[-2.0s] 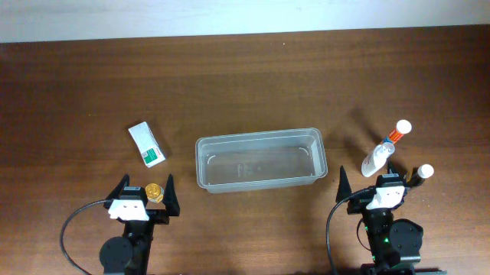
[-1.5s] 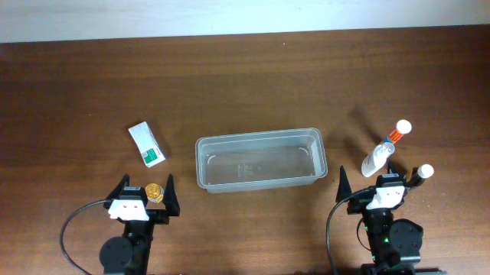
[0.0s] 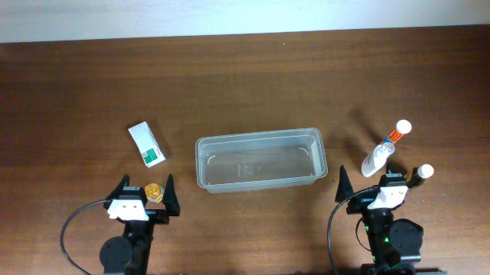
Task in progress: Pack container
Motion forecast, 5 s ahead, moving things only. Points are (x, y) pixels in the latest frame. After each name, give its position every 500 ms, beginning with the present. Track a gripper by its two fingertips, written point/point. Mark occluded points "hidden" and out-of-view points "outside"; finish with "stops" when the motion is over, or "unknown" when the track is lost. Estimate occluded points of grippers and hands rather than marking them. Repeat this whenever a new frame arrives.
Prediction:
white spray bottle: (377, 160) (377, 160) (377, 160) (377, 160) (377, 160) (378, 160) (356, 145) (329, 143) (307, 146) (307, 148) (307, 150)
right gripper: (341, 165)/(389, 160) (356, 154)/(405, 155) (364, 147)/(409, 154) (368, 145)/(404, 157) (372, 149)/(395, 156) (373, 148)/(393, 155) (351, 136)/(371, 142) (322, 134)/(342, 139) (307, 131)/(328, 134) (345, 107)/(379, 111) (382, 104)/(421, 114)

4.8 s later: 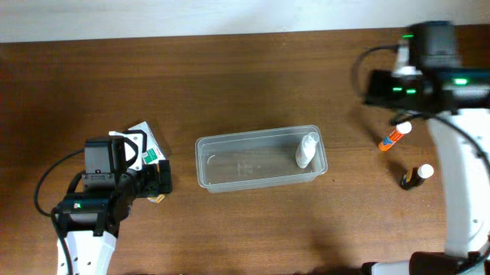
orange tube with white cap: (395, 136) (395, 136) (396, 137) (391, 135) (344, 144) hidden hidden (314, 163) stops
right gripper: (367, 92)/(410, 97) (394, 117)/(426, 130) (391, 128)/(408, 135) (387, 125)/(404, 134) (342, 138)/(353, 150) (313, 152)/(325, 162) (307, 156)/(323, 165) (313, 154)/(334, 163) (395, 135)/(433, 151) (412, 156)/(444, 175) (412, 166)/(430, 177)

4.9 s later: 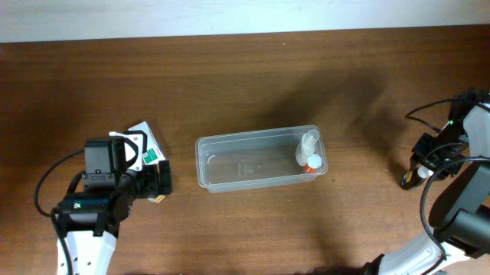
dark bottle with white cap: (416, 177) (411, 178) (362, 137) (294, 133) (287, 143) (285, 149) stops
left gripper: (124, 170)/(166, 168) (124, 170)/(166, 168) (124, 170)/(166, 168) (124, 170)/(166, 168) (124, 170)/(166, 168) (124, 170)/(166, 168) (124, 170)/(166, 168) (133, 181)/(173, 176) (140, 193)/(168, 187) (164, 175)/(187, 173) (191, 150)/(211, 153)
right gripper: (413, 166)/(430, 177) (410, 165)/(426, 177) (361, 131)/(371, 145) (288, 129)/(303, 141) (279, 141)/(296, 146) (287, 138)/(308, 143) (331, 108)/(367, 112) (370, 121)/(405, 130) (374, 128)/(408, 140) stops

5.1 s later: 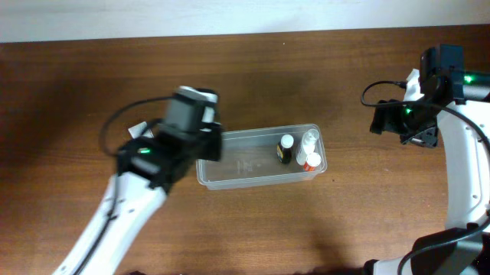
white and green box: (147, 144) (147, 144) (147, 144) (147, 144) (147, 144) (147, 138) (173, 132) (232, 152) (235, 163) stops
left gripper: (194, 147)/(214, 150) (255, 150)/(270, 158) (240, 142)/(261, 154) (129, 132)/(166, 124) (127, 153)/(165, 139) (136, 142)/(158, 136) (163, 133)/(183, 135) (225, 147)/(241, 162) (214, 151)/(233, 164) (121, 123)/(167, 123) (96, 157)/(143, 154)
right gripper: (373, 129)/(407, 141) (373, 129)/(407, 141) (373, 129)/(407, 141) (373, 129)/(407, 141) (373, 129)/(407, 141) (373, 129)/(407, 141) (373, 129)/(407, 141) (373, 129)/(407, 141) (368, 126)/(404, 137) (341, 110)/(382, 114) (350, 133)/(398, 136)

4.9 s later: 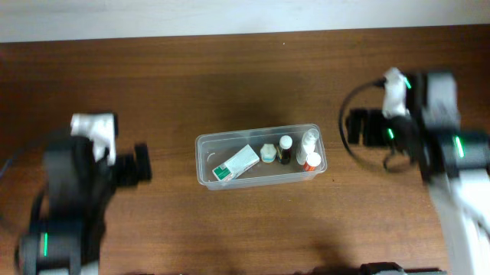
left gripper: (96, 150)/(143, 147) (92, 203)/(143, 202) (96, 217)/(148, 215) (96, 217)/(148, 215) (96, 217)/(148, 215) (96, 217)/(148, 215) (103, 205)/(153, 204) (115, 186)/(162, 185) (121, 174)/(167, 173) stops
right gripper: (349, 124)/(396, 127) (359, 194)/(410, 192) (360, 189)/(411, 186) (347, 165)/(398, 160) (343, 162)/(393, 157) (342, 165)/(391, 159) stops

